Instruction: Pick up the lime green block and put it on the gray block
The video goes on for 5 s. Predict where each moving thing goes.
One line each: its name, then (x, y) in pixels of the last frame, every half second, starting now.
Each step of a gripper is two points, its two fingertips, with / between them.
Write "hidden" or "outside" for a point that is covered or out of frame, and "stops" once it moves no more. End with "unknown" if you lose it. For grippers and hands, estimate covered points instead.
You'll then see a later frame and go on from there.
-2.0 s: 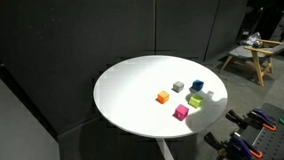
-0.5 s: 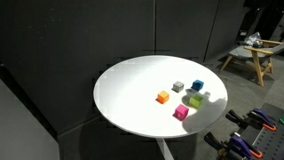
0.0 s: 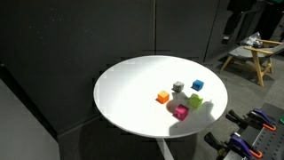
gripper: (231, 37)/(226, 44) (220, 50)/(212, 57) (215, 63)/(206, 68) (213, 67)/(204, 73) (213, 68)/(204, 73) (208, 75)/(200, 81) (204, 82)/(196, 89) (203, 88)/(195, 95) (202, 92)/(194, 99) (200, 94)/(192, 101) (197, 97)/(193, 101)

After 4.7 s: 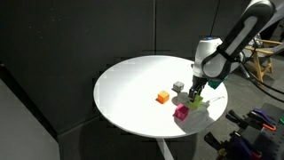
lime green block: (196, 101) (198, 99) (200, 96) (198, 90) (195, 82) (191, 80) (186, 79) (184, 80) stops
gripper: (198, 95)/(192, 101) (198, 97)/(193, 102) (201, 93)/(197, 97) (199, 84)/(194, 88) (196, 78)/(191, 81) (192, 75)/(187, 79) (187, 75)/(182, 78) (186, 76)/(181, 80) stops

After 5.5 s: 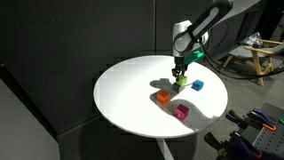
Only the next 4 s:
gripper: (183, 77)/(178, 80) (185, 76)/(176, 82) (186, 75)/(177, 80) (189, 70)/(179, 76) (193, 65)/(183, 70) (202, 65)/(192, 70) (212, 66)/(202, 72) (214, 58)/(202, 63) (219, 50)/(207, 55)

